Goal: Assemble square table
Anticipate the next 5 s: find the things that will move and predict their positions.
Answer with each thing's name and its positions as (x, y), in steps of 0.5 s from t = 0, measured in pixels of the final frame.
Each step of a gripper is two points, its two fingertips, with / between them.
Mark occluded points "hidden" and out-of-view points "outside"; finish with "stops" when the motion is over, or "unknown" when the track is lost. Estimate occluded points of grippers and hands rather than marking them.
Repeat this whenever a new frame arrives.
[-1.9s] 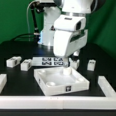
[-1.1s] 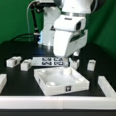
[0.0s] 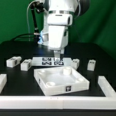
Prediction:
white square tabletop: (60, 80) (60, 80) (60, 80) (60, 80) (60, 80) (60, 80) (60, 80) (59, 80) (68, 82) (76, 85) (83, 87)
gripper: (58, 61)/(60, 59) (65, 64)/(63, 59) (63, 65)/(58, 59) (55, 69)/(48, 61) (58, 70)/(52, 64) (55, 75)/(51, 68) (54, 74)/(52, 70) (53, 72)/(53, 71) (59, 73)/(59, 73) (77, 79)/(77, 79) (77, 80)/(77, 79)

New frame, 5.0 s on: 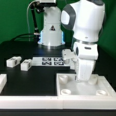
gripper: (77, 80)/(77, 79) (78, 83)/(76, 75) (78, 83)/(76, 75) (78, 67)/(81, 61) (78, 66)/(86, 61) (78, 61)/(93, 60) (80, 59)/(96, 61) (81, 59)/(97, 60) (80, 60)/(96, 62) (85, 61)/(101, 63) (87, 66)/(102, 67)

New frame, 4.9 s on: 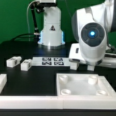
white table leg: (92, 65) (93, 65) (95, 65) (94, 62) (96, 57) (98, 51) (100, 50) (102, 56) (98, 62) (98, 68) (100, 74)
gripper: (86, 64)/(100, 66) (89, 66)/(101, 67) (92, 66)/(98, 67) (91, 63)/(98, 64) (94, 58)/(101, 59) (93, 48)/(101, 48) (97, 46)/(105, 45) (99, 52)/(109, 51) (92, 55)/(102, 54) (95, 60)/(104, 59) (98, 68)/(108, 67)

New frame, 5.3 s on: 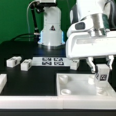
white table leg: (102, 78) (104, 79) (104, 81) (103, 82) stops
gripper: (98, 72)/(107, 71) (100, 73)/(109, 72) (99, 75)/(109, 74) (94, 75)/(114, 73) (94, 75)/(114, 73) (96, 77)/(115, 75) (95, 77)/(115, 75) (93, 78)/(113, 75) (93, 77)/(113, 73) (99, 79)/outside (101, 78)/(112, 78)

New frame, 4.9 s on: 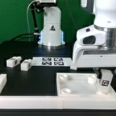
white table leg: (104, 82) (102, 82) (103, 83) (103, 83) (104, 83) (104, 83) (105, 83) (102, 83) (102, 84) (103, 84) (103, 84)
gripper: (102, 78)/(112, 78) (98, 77)/(107, 79) (101, 77)/(107, 80) (100, 76)/(107, 81) (96, 75)/outside (96, 80)/outside (101, 80)/(111, 80) (99, 79)/(108, 81) (100, 79)/(106, 81) (96, 79)/outside (94, 82)/(115, 79)

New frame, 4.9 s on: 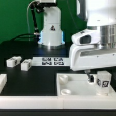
gripper: (94, 81)/(115, 79) (98, 82)/(112, 80) (97, 81)/(106, 82) (99, 79)/(104, 82) (98, 80)/(114, 82) (93, 82)/(115, 81) (96, 84)/(112, 81) (100, 82)/(109, 82) (99, 82)/(107, 84) (103, 81)/(107, 85) (105, 81)/(107, 86)

